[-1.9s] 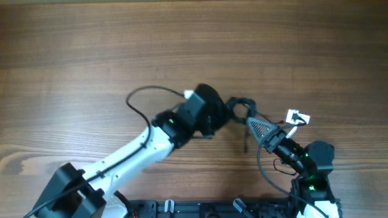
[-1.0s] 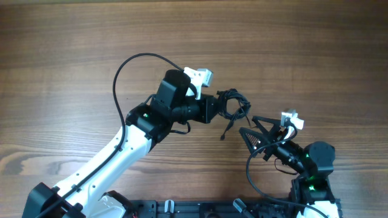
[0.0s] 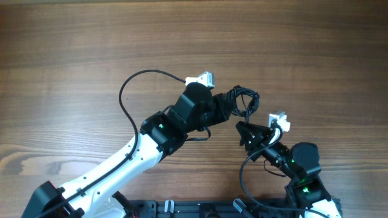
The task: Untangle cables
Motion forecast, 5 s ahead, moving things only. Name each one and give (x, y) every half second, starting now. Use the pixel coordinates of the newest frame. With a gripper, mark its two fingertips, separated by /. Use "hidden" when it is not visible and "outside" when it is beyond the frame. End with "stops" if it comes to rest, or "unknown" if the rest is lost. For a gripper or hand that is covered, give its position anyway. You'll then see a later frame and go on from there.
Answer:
tangled black cable bundle: (243, 102) (244, 106) (244, 109) (248, 114) (249, 115) (235, 106) (221, 97) (219, 97) (216, 96) (222, 102) (227, 108)
robot's left gripper: (234, 104)/(234, 104) (231, 104)/(231, 104) (227, 103)/(227, 103) (241, 117)/(242, 117) (249, 127)/(249, 127) (221, 102)/(221, 102) (216, 98)/(216, 98) (207, 93)/(207, 93) (209, 97)/(209, 97) (209, 97)/(209, 97) (219, 108)/(219, 108)
robot's right gripper: (238, 124)/(239, 123) (234, 126)/(235, 126) (240, 121)/(240, 121) (246, 116)/(246, 116) (248, 114)/(248, 114) (247, 112)/(250, 115) (235, 119)/(249, 109) (236, 118)/(253, 108) (214, 120)/(229, 108) (220, 123)/(220, 123) (222, 129)/(222, 129)

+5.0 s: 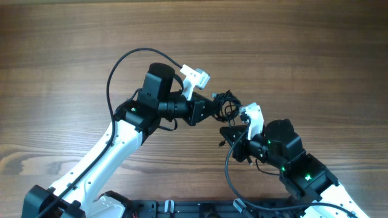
robot's left gripper: (219, 108)/(219, 108) (216, 111)/(216, 111) (225, 113)/(225, 113) (221, 114)/(221, 114) (216, 107)/(216, 107) (220, 112)/(220, 112) (221, 110)/(221, 110) (226, 117)/(226, 117) (227, 121)/(227, 121) (224, 121)/(224, 121) (224, 121)/(224, 121)
robot's right gripper: (222, 129)/(222, 129) (228, 115)/(228, 115) (218, 113)/(218, 112) (217, 112)/(226, 110) (232, 111)/(252, 110) (235, 117)/(258, 111) (232, 105)/(254, 101) (239, 87)/(259, 91) (262, 84)/(275, 91) (249, 101)/(257, 100) (236, 112)/(245, 108)

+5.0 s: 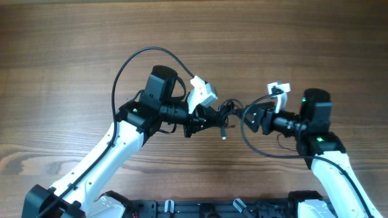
tangled black cable bundle: (228, 114) (230, 110) (221, 108) (228, 128) (231, 130) (232, 122) (232, 121) (232, 120) (232, 120) (224, 108) (224, 108)
robot's left gripper: (224, 121)/(224, 121) (226, 117)/(226, 117) (217, 111)/(217, 111) (223, 127)/(223, 127) (230, 135)/(230, 135) (229, 124)/(230, 138) (209, 108)/(229, 115) (222, 109)/(236, 118) (225, 113)/(231, 118) (222, 107)/(222, 107) (217, 103)/(217, 103)
robot's right gripper: (236, 112)/(245, 108) (234, 118)/(245, 117) (237, 123)/(253, 118) (237, 130)/(245, 109) (238, 125)/(239, 122) (242, 116)/(242, 116) (245, 112)/(246, 112) (244, 115)/(244, 115) (242, 117)/(243, 117) (239, 116)/(250, 111) (233, 117)/(245, 104)

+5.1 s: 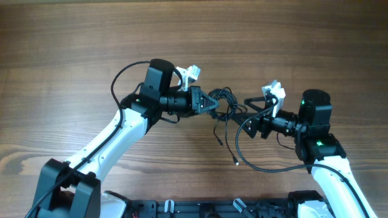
tangled black cable bundle: (225, 108) (226, 110) (225, 109) (225, 104) (226, 102) (227, 102) (228, 102) (229, 110) (230, 123) (229, 126) (231, 120)
robot's left gripper: (218, 105)/(218, 105) (219, 107)/(219, 107) (219, 107)/(219, 107) (221, 100)/(222, 100) (226, 106)/(226, 106) (224, 102)/(224, 102) (223, 100)/(223, 100) (222, 105)/(222, 105) (223, 122)/(223, 122) (223, 126)/(223, 127) (218, 117)/(227, 129)
robot's right gripper: (233, 114)/(245, 101) (234, 117)/(240, 109) (234, 117)/(236, 114) (234, 114)/(234, 113) (253, 111)/(254, 111) (267, 105)/(284, 113) (250, 109)/(272, 113) (239, 117)/(258, 108) (232, 125)/(248, 109) (231, 119)/(232, 116) (237, 109)/(237, 108)

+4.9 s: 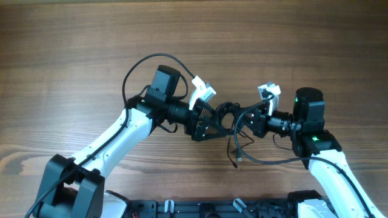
tangled black cable bundle: (231, 122) (233, 113) (235, 111) (235, 111) (235, 111) (234, 110) (220, 102) (221, 96) (221, 96) (222, 98) (224, 105)
robot's left gripper: (221, 118)/(226, 134) (215, 118)/(235, 117) (218, 110)/(229, 105) (221, 108)/(228, 106) (223, 108)/(227, 106) (229, 111)/(230, 111) (212, 104)/(213, 103) (217, 100)/(218, 100) (218, 100)/(218, 100) (220, 101)/(221, 101) (216, 100)/(217, 100)
robot's right gripper: (235, 111)/(236, 111) (241, 102)/(241, 102) (242, 102)/(242, 102) (242, 102)/(242, 102) (242, 102)/(242, 102) (241, 101)/(241, 102) (232, 106)/(247, 107) (213, 114)/(233, 101) (219, 109)/(235, 101) (226, 107)/(228, 106) (226, 121)/(226, 121)

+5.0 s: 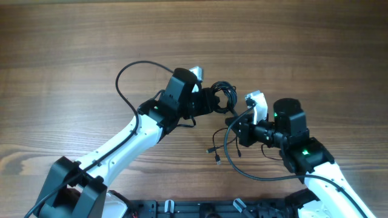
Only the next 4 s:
tangled black cable bundle: (224, 105) (230, 109) (235, 106) (239, 102) (237, 99) (215, 91) (231, 113) (238, 119) (246, 125)
robot's left gripper: (216, 100)/(217, 100) (223, 102)/(223, 102) (234, 103)/(235, 103) (238, 106)/(239, 107) (235, 106)/(235, 106) (213, 96)/(213, 96) (222, 118)/(223, 118) (223, 119)/(223, 119) (235, 135)/(235, 136)
robot's right gripper: (226, 121)/(226, 121) (230, 117)/(230, 117) (235, 106)/(235, 106) (238, 98)/(238, 98) (231, 93)/(242, 98) (230, 99)/(246, 105) (244, 94)/(263, 91) (238, 103)/(253, 94) (239, 95)/(256, 88)

